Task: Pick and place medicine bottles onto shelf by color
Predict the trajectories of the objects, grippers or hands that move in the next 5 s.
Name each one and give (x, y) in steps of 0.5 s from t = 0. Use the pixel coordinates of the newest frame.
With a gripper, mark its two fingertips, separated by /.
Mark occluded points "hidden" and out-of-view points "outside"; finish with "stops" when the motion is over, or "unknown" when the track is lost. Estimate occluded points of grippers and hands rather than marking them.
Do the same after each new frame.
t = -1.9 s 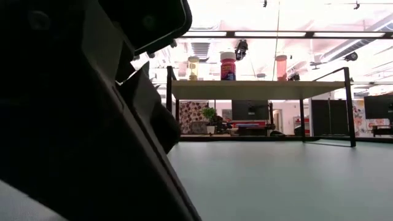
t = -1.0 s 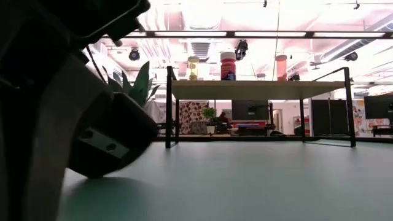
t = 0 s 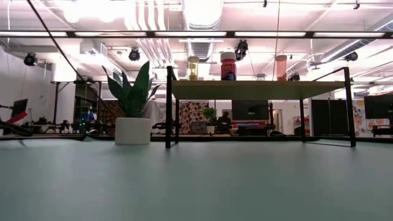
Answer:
orange pill bottle: hidden hidden (215, 4) (228, 31) hidden (238, 70) (255, 68) (270, 61) (273, 74) stops
robot's right gripper: outside outside outside (226, 23)/(230, 27) (220, 47)/(224, 50) (226, 60)/(230, 63) (248, 60)/(251, 63) (264, 53)/(267, 56) (267, 66)/(270, 68) (267, 72)/(271, 74) (271, 54)/(278, 58)

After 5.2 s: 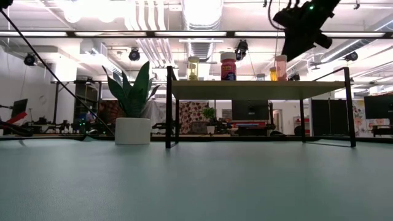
robot's right gripper: (281, 61)/(284, 62) (277, 71)/(277, 71) (284, 75)/(284, 75) (277, 80)/(277, 80) (274, 80)/(274, 80) (276, 83)/(276, 83) (281, 78)/(281, 78) (284, 54)/(284, 54) (267, 29)/(267, 29) (262, 50)/(262, 50) (266, 61)/(266, 61)

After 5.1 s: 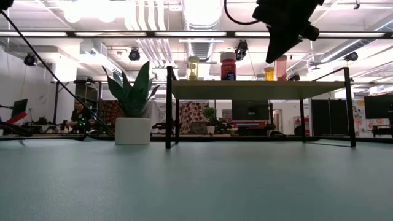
robot's left gripper: outside outside outside outside outside outside outside outside outside outside (39, 71)/(43, 65)
robot's right gripper: (267, 64)/(267, 64) (272, 67)/(272, 67) (266, 60)/(266, 60) (258, 10)/(258, 10) (271, 16)/(271, 16) (274, 22)/(274, 22) (274, 22)/(274, 22) (275, 26)/(275, 26) (274, 23)/(274, 23) (280, 22)/(280, 22) (290, 16)/(290, 16)

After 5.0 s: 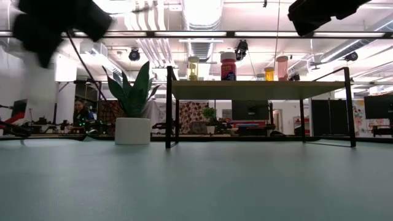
white plastic bottle: (41, 85) (139, 121) (158, 133) (159, 134) (159, 134) (159, 134) (159, 134) hidden hidden hidden hidden
robot's left gripper: (39, 71)/(43, 65) (139, 111)/(140, 108) (160, 125)/(160, 122) (162, 122)/(160, 117) (174, 35)/(167, 25) outside outside (136, 1)/outside outside outside outside
robot's right gripper: (290, 16)/(290, 16) (307, 7)/(307, 7) (307, 9)/(307, 9) (295, 37)/(295, 37) (258, 34)/(258, 34) (194, 42)/(193, 50) (154, 104)/(163, 102) (147, 119)/(153, 118) (172, 54)/(170, 59) outside outside

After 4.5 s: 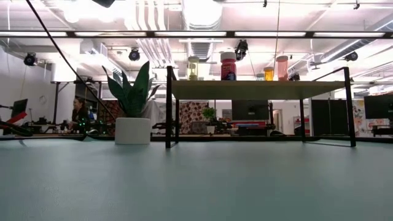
white plastic bottle: hidden hidden (287, 34) (288, 48) (289, 62) (290, 76) stops
robot's right gripper: outside outside (280, 29)/(286, 30) (282, 66)/(288, 67) (282, 76)/(289, 77) (281, 78)/(289, 78) (280, 69)/(291, 69) (281, 31)/(290, 37) (340, 19)/(348, 31) outside outside

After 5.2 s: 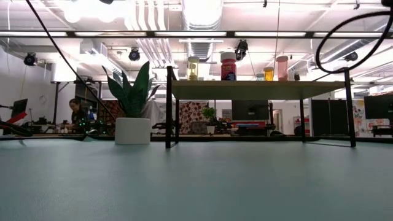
white plastic bottle: hidden hidden hidden (269, 1) (270, 28) (289, 49) (311, 64) (314, 70) stops
robot's right gripper: outside outside outside outside (264, 24)/(265, 28) (289, 46)/(292, 48) (312, 65)/(314, 66) (312, 68)/(315, 69) (301, 65)/(305, 67) (269, 22)/(271, 28) outside/(269, 1)

